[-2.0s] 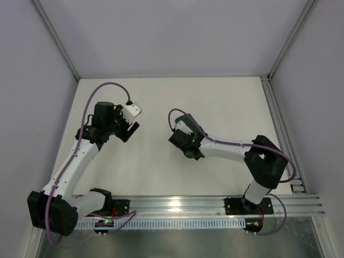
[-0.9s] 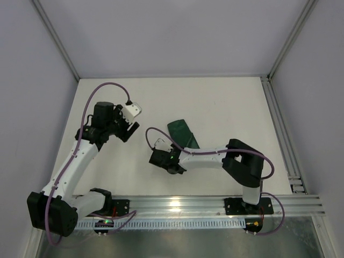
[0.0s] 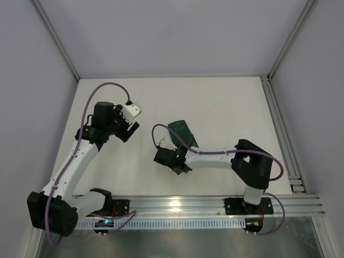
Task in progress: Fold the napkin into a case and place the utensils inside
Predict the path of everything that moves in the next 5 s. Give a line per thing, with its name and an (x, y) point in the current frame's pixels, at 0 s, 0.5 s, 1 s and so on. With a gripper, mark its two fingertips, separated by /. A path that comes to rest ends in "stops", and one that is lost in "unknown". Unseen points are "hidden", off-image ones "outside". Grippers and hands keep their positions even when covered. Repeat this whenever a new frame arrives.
orange plastic knife: hidden hidden (84, 146) (84, 145) (87, 137) (99, 119) (123, 117) (129, 122) (141, 120) (183, 125) (183, 126)
robot's left gripper: (123, 121)/(133, 132) (113, 122)/(125, 130) (80, 142)/(92, 142) (80, 150)/(87, 150) (80, 148)/(80, 148) (83, 129)/(83, 129) (123, 119)/(123, 119) (128, 126)/(128, 126) (117, 120)/(129, 131) (109, 123)/(124, 131) (109, 123)/(124, 132)
robot's right gripper: (181, 166)/(188, 158) (174, 158)/(186, 147) (175, 145)/(190, 136) (171, 149)/(183, 140) (171, 148)/(184, 139) (167, 142)/(180, 131) (139, 125)/(147, 111) (126, 120)/(128, 114) (135, 111)/(135, 111) (180, 116)/(180, 116) (179, 119)/(179, 119)

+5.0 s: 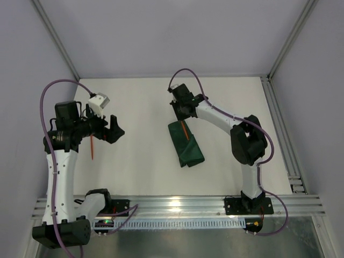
dark green napkin: (186, 144) (188, 146) (193, 153) (195, 156) (196, 158) stops
orange plastic knife: (183, 126) (184, 130) (189, 137) (192, 141) (194, 144) (194, 145) (195, 147) stops
robot's left gripper: (109, 123)/(124, 132) (109, 124)/(124, 132) (111, 124)/(124, 131) (160, 132)/(169, 141) (176, 134)/(186, 140) (184, 138)/(184, 138) (185, 138)/(185, 138) (185, 138)/(185, 138) (175, 130)/(181, 133) (87, 114)/(101, 115) (80, 151)/(94, 150)
robot's right gripper: (179, 119)/(179, 118) (179, 122)/(179, 122) (185, 132)/(185, 132) (189, 135)/(189, 135) (191, 134)/(192, 134) (191, 135)/(191, 135) (193, 143)/(193, 143) (193, 148)/(196, 147) (190, 144)/(197, 142) (187, 134)/(196, 132) (183, 140)/(192, 136)

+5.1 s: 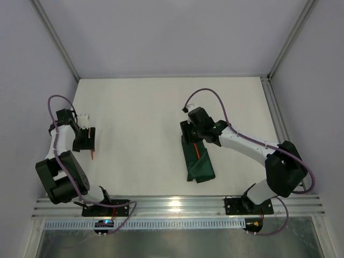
orange plastic fork: (91, 143) (91, 143) (98, 138) (116, 125) (121, 121) (126, 120) (127, 122) (171, 123) (191, 137) (189, 141) (189, 147)
robot's left gripper: (80, 151)/(94, 150) (85, 145)/(95, 146) (94, 144)/(94, 144) (122, 123)/(122, 123) (124, 122)/(125, 122) (125, 122)/(125, 122) (125, 125)/(128, 126) (122, 123)/(138, 131) (124, 124)/(139, 133) stops
robot's right gripper: (184, 140)/(192, 137) (184, 143)/(192, 140) (185, 143)/(193, 139) (164, 127)/(171, 124) (134, 113)/(138, 113) (129, 112)/(132, 112) (126, 113)/(126, 113) (168, 113)/(168, 113) (190, 130)/(190, 130) (184, 131)/(184, 131) (184, 140)/(184, 140)

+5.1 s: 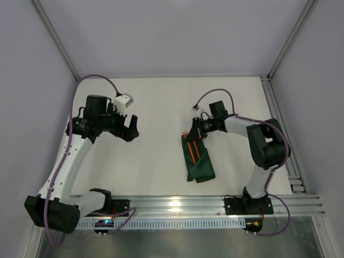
orange plastic fork: (190, 148) (192, 153) (193, 154) (195, 153) (198, 151) stops
robot's left gripper: (124, 126)/(139, 134) (124, 126)/(139, 135) (124, 126)/(139, 135) (124, 126)/(139, 135) (117, 124)/(134, 133) (96, 132)/(115, 138) (89, 136)/(108, 140) (95, 136)/(114, 140) (98, 135)/(116, 140) stops
robot's right gripper: (185, 141)/(185, 141) (187, 149)/(188, 149) (187, 147)/(190, 147) (188, 144)/(194, 144) (193, 129)/(207, 125) (223, 112)/(241, 114) (220, 122)/(238, 125) (187, 173)/(205, 166) (189, 177)/(204, 171) (192, 178)/(202, 173) (193, 180)/(201, 176)

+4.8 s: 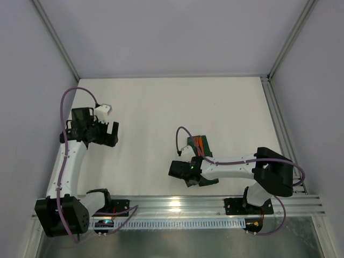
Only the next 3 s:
dark green napkin: (202, 162) (201, 162) (204, 158) (206, 155) (205, 157) (203, 158) (202, 159)
robot's right gripper: (193, 180)/(203, 175) (195, 179)/(198, 177) (203, 171)/(203, 171) (202, 172)/(202, 171) (190, 177)/(200, 169) (183, 170)/(200, 160) (236, 126)/(254, 134)

